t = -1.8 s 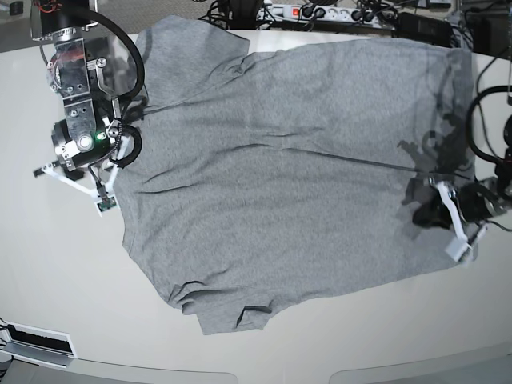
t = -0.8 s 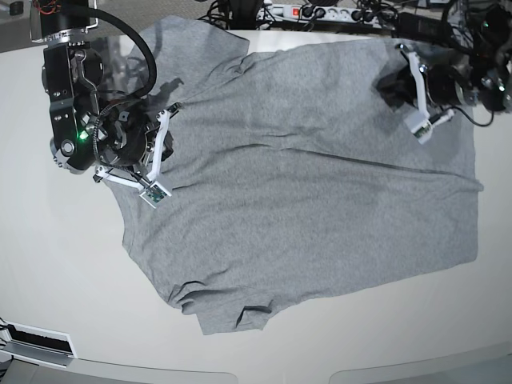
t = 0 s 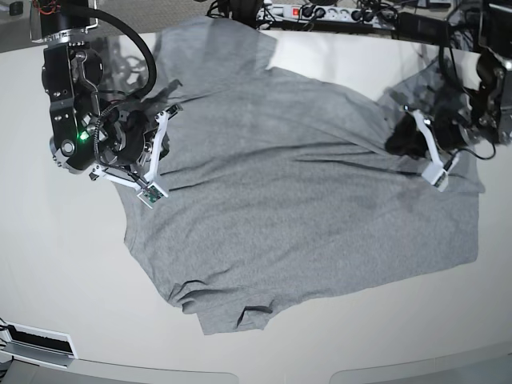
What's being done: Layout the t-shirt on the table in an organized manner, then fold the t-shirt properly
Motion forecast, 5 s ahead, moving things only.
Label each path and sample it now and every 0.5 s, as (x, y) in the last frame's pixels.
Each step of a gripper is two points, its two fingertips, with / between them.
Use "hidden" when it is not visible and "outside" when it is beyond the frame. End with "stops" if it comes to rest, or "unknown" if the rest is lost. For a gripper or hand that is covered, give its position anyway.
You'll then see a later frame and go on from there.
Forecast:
grey t-shirt: (290, 174) (304, 176) (304, 176) (304, 176) (304, 176) (304, 176) (303, 175) (302, 174) (302, 174) (301, 173) (297, 167)
robot's left gripper: (404, 137)/(404, 137) (448, 143)/(447, 143) (459, 178)/(458, 178) (492, 187)/(492, 187) (503, 160)/(503, 160) outside outside outside/(498, 88) (483, 83)/(472, 89) (498, 98)/(497, 98) outside
robot's right gripper: (166, 153)/(166, 154) (160, 162)/(159, 162) (150, 107)/(149, 107) (178, 78)/(159, 81) (196, 73)/(182, 73) (208, 88)/(199, 87) (183, 89)/(181, 89) (180, 100)/(179, 100) (181, 103)/(179, 103) (172, 98)/(170, 98) (139, 83)/(137, 84)

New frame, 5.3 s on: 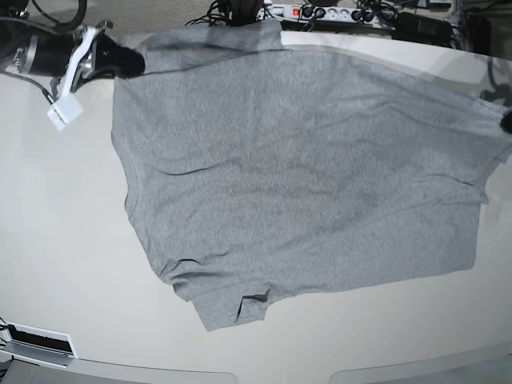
grey t-shirt: (293, 162) (295, 150) (290, 140) (287, 143) (283, 157) (279, 167) (277, 173) (275, 171) (274, 170) (274, 171) (276, 176)
robot's left gripper: outside/(510, 125) (508, 76)/(507, 76) outside outside (500, 110)/(499, 110) (508, 130)/(507, 130) (510, 153)/(500, 152) outside/(501, 152) outside/(502, 154) outside/(501, 153) outside/(499, 151)
robot's right gripper: (144, 71)/(142, 73) (140, 42)/(138, 44) (125, 31)/(123, 33) (118, 43)/(116, 44) (115, 83)/(113, 85) (116, 120)/(113, 122) (112, 141)/(99, 146) (133, 111)/(115, 122) (156, 80)/(135, 82) (200, 62)/(189, 62) (200, 133)/(199, 134)

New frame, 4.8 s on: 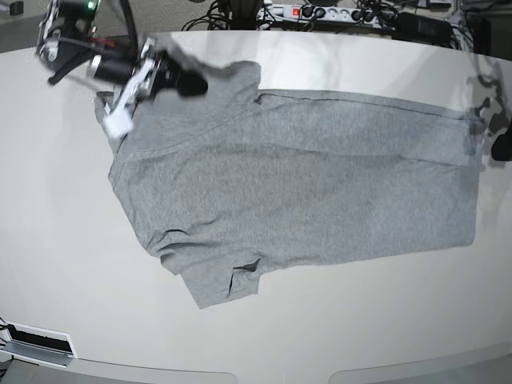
grey t-shirt: (274, 172) (278, 182) (278, 182) (278, 182) (278, 182) (278, 182) (278, 182) (278, 182) (278, 182) (280, 171) (274, 141)
robot's left gripper: outside/(499, 152) outside/(499, 152) outside/(499, 151) outside/(499, 151) outside/(501, 148) (497, 158)/(497, 158) (452, 141)/(452, 140) (468, 153)/(468, 153) (464, 146)/(464, 146) (464, 115)/(464, 115) (467, 103)/(466, 103)
robot's right gripper: (204, 98)/(203, 98) (210, 181)/(208, 182) (207, 215)/(205, 216) (182, 222)/(172, 223) (162, 222)/(133, 230) (191, 158)/(190, 159) (183, 162)/(181, 162) (177, 171)/(176, 171) (161, 152)/(160, 152) (149, 118)/(148, 118) (150, 77)/(149, 77)

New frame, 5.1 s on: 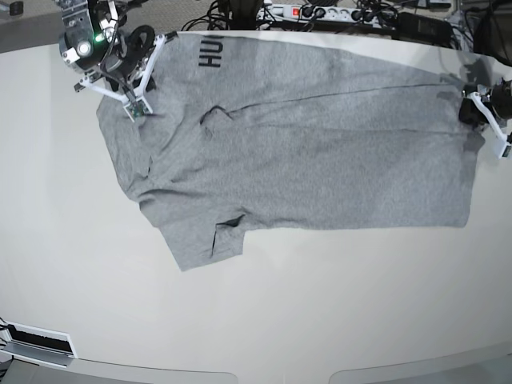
grey t-shirt: (272, 134) (272, 128) (276, 120) stops
robot's left gripper: (465, 104)/(465, 104) (464, 83)/(463, 83) (477, 71)/(477, 71) outside outside/(510, 165) (488, 168)/(473, 175) (491, 169)/(476, 176) (461, 178)/(458, 179) stops
robot's right gripper: (150, 70)/(149, 70) (141, 66)/(140, 67) (139, 66)/(138, 67) (139, 111)/(138, 112) (150, 109)/(127, 122) (148, 106)/(125, 118) (149, 106)/(125, 119) (153, 116)/(130, 128) (160, 214)/(136, 223) (198, 231)/(181, 231) (194, 226)/(177, 225)

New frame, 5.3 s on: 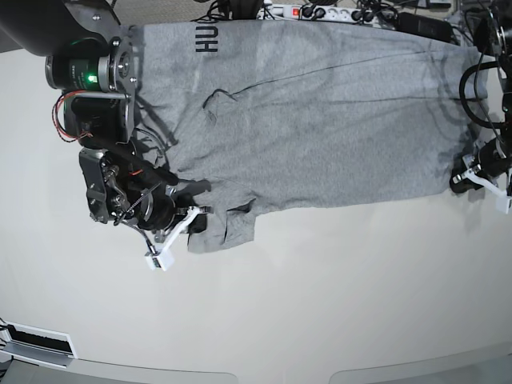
grey t-shirt: (277, 118) (276, 157) (277, 190) (276, 197) (275, 192) (274, 185) stops
robot's left gripper: (460, 176)/(458, 177) (467, 216)/(465, 217) (461, 247)/(458, 248) (455, 223)/(453, 224) (474, 217)/(472, 218) (464, 185)/(462, 186) (463, 170)/(449, 176) stops
robot's right gripper: (199, 228)/(196, 228) (177, 290)/(174, 290) (188, 298)/(186, 299) (189, 287)/(187, 288) (182, 261)/(180, 262) (179, 248)/(176, 250) (187, 257)/(162, 266) (206, 243)/(204, 244) (218, 241)/(195, 254) (207, 233)/(205, 234) (217, 219)/(215, 221)

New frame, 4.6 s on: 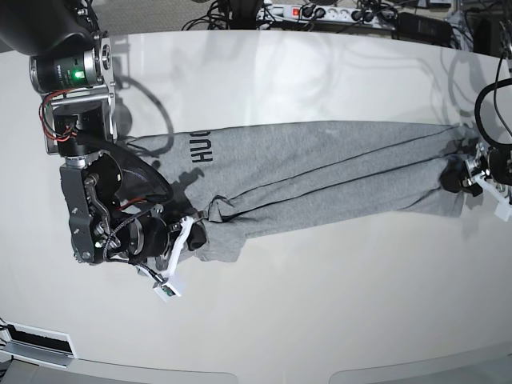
grey t-shirt: (274, 184) (274, 183) (274, 183) (274, 182) (274, 182) (274, 182) (274, 182) (273, 182) (277, 180) (297, 178) (296, 178)
robot's left gripper: (462, 173)/(449, 179) (463, 174)/(450, 180) (464, 176)/(451, 183) (476, 177)/(463, 184) outside (504, 163)/(493, 172) (491, 161)/(479, 170) (457, 161)/(443, 166) (450, 160)/(448, 162) (479, 185)/(477, 186) (442, 191)/(441, 192)
robot's right gripper: (208, 236)/(207, 237) (218, 213)/(216, 214) (174, 189)/(173, 190) (146, 179)/(133, 191) (194, 218)/(193, 218) (192, 183)/(191, 184) (191, 180)/(190, 181) (194, 180)/(193, 180) (194, 180)/(193, 180) (199, 184)/(199, 184) (200, 190)/(199, 191)

